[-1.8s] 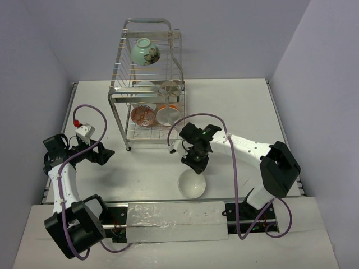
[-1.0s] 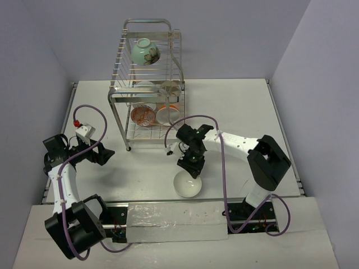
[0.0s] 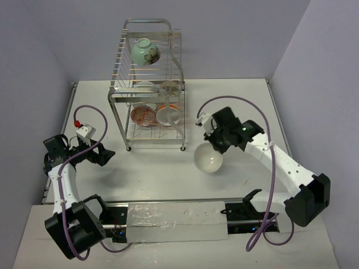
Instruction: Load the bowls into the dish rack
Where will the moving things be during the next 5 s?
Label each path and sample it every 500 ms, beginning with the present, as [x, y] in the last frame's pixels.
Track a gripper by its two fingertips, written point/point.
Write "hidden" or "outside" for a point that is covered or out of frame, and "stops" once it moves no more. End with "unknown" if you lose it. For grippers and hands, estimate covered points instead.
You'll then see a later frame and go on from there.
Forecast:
large white bowl: [208, 158] [211, 98] [211, 53] [198, 40] [195, 40] [196, 44] [197, 47] [190, 51] [165, 59] [152, 60] [147, 63]
two-tier metal dish rack with bowls: [150, 90] [150, 90] [150, 90] [150, 90] [150, 90] [151, 90] [152, 91] [153, 94] [154, 96] stops
green bowl with flower pattern: [146, 52] [146, 52] [146, 52] [146, 52] [146, 52] [146, 52] [146, 54] [145, 59] [144, 63] [144, 63] hidden
robot's left gripper: [101, 144]/[115, 152] [101, 144]/[115, 152] [102, 145]/[115, 152] [113, 137]/[126, 148] [115, 131]/[128, 142] [127, 132]/[131, 139] [133, 135]/[133, 139] [138, 146]/[138, 150] [141, 151]/[141, 154] stops
robot's right gripper: [214, 148]/[214, 148] [224, 90]/[225, 89] [229, 38]/[229, 38] [214, 32]/[215, 32] [211, 31]/[212, 31] [211, 35]/[211, 35] [211, 39]/[211, 39] [206, 40]/[207, 40] [175, 45]/[175, 45] [164, 47]/[164, 47] [158, 52]/[158, 52]

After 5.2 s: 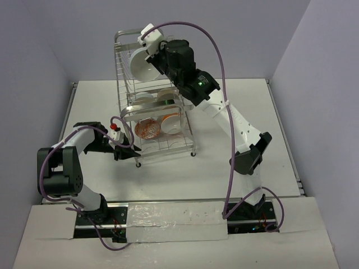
large white bowl: [146, 64] [141, 64] [145, 67] [150, 73] [150, 73] [147, 68] [147, 70] [148, 72] [148, 73] [149, 74] [150, 80]
robot's right gripper: [157, 52]/[157, 52] [151, 52]/[151, 52] [155, 53]/[155, 53] [161, 61]/[161, 61] [161, 59]/[161, 59] [160, 56]/[160, 55] [167, 56]/[167, 56] [160, 63]/[160, 62] [161, 66]/[161, 66] [164, 73]/[165, 71] [164, 83]/[166, 80]

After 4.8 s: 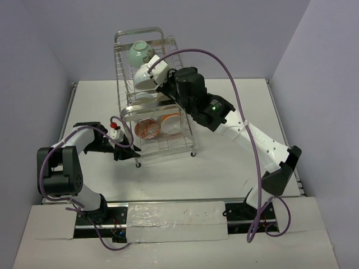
large white bowl: [149, 77] [151, 83] [153, 87] [155, 90] [157, 94] [157, 96] [159, 99] [160, 102] [160, 104] stops
two-tier metal dish rack with bowls: [155, 97] [157, 99] [158, 100] [162, 102] [166, 104] [167, 105] [170, 107] stops
green bowl with flower pattern: [143, 55] [149, 57] [153, 59] [159, 60] [166, 62] [170, 63] [175, 65] stops
robot's right gripper: [165, 79]/[167, 77] [165, 86]/[167, 84] [165, 94]/[171, 86] [164, 100]/[173, 87] [164, 108]/[174, 92] [165, 112]/[175, 95] [169, 115]/[180, 95] [169, 117]/[180, 94] [169, 120]/[174, 97] [168, 121]/[174, 98] [168, 122]/[174, 102]

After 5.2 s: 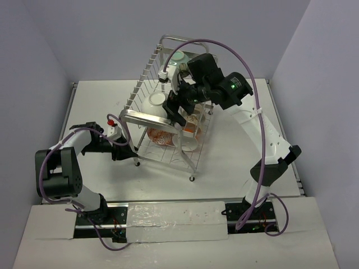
large white bowl: [158, 106] [159, 103] [159, 103] [159, 102] [159, 102] [158, 100] [157, 99] [156, 97] stops
robot's left gripper: [138, 151]/[138, 155] [138, 150]/[138, 154] [137, 150]/[137, 154] [137, 150]/[137, 154] [137, 150]/[137, 154] [136, 149]/[136, 153] [132, 148]/[133, 152] [125, 145]/[125, 145] [125, 144]/[125, 144] [125, 144]/[125, 144] [124, 137]/[124, 138]
robot's right gripper: [167, 121]/[174, 102] [167, 119]/[175, 100] [168, 118]/[177, 98] [177, 111]/[190, 92] [203, 97]/[223, 78] [229, 104]/[252, 93] [226, 112]/[244, 105] [218, 112]/[233, 107] [212, 101]/[224, 98] [208, 97]/[220, 94] [206, 96]/[214, 95]

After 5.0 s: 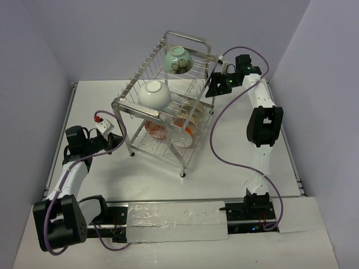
large white bowl: [154, 95] [154, 95] [154, 95] [154, 95] [154, 95] [154, 95] [156, 97] [159, 99] [162, 102] [162, 104] [159, 103]
two-tier metal dish rack with bowls: [168, 102] [168, 102] [168, 102] [168, 102] [168, 102] [168, 102] [170, 104] [175, 108] [179, 111] stops
green bowl with flower pattern: [178, 60] [178, 60] [178, 60] [178, 60] [178, 60] [178, 60] [183, 63] [193, 68] [201, 73] [203, 76] [202, 78]
robot's left gripper: [124, 138]/[124, 138] [126, 138]/[127, 139] [117, 143]/[120, 150] [124, 145]/[128, 156] [125, 147]/[127, 156] [102, 135]/[106, 141] [96, 126]/[100, 132] [100, 115]/[106, 120] [106, 124]/[116, 130] [117, 130]/[127, 141] [125, 126]/[136, 137]
robot's right gripper: [206, 96]/[214, 94] [207, 96]/[212, 94] [207, 96]/[212, 94] [207, 96]/[212, 94] [207, 96]/[212, 94] [207, 96]/[212, 94] [209, 98]/[214, 95] [221, 105]/[226, 103] [230, 120]/[235, 118] [231, 125]/[236, 123] [229, 125]/[234, 124]

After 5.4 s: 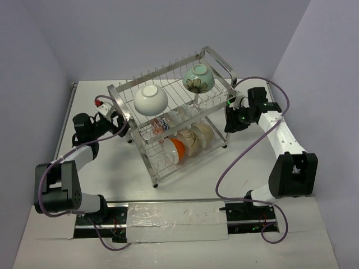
large white bowl: [151, 100] [149, 90] [149, 81] [149, 76] stops
two-tier metal dish rack with bowls: [174, 113] [174, 109] [174, 105] stops
green bowl with flower pattern: [199, 79] [202, 80] [202, 76] [203, 74] [203, 74] [204, 74] [204, 74] [204, 75] [205, 78] [204, 76] [204, 75]
robot's left gripper: [120, 113]/[133, 122] [122, 96]/[134, 105] [126, 87]/[137, 96] [128, 84]/[138, 93] [127, 84]/[139, 93] [128, 83]/[139, 92] [124, 89]/[135, 99] [111, 96]/[123, 107] [92, 106]/[107, 116] [88, 115]/[103, 127] [90, 121]/[106, 134]
robot's right gripper: [225, 131]/[230, 129] [223, 139]/[228, 138] [219, 139]/[223, 137] [218, 138]/[221, 136] [218, 138]/[221, 136] [218, 137]/[221, 136] [216, 143]/[228, 138] [217, 143]/[230, 136] [220, 141]/[234, 134] stops

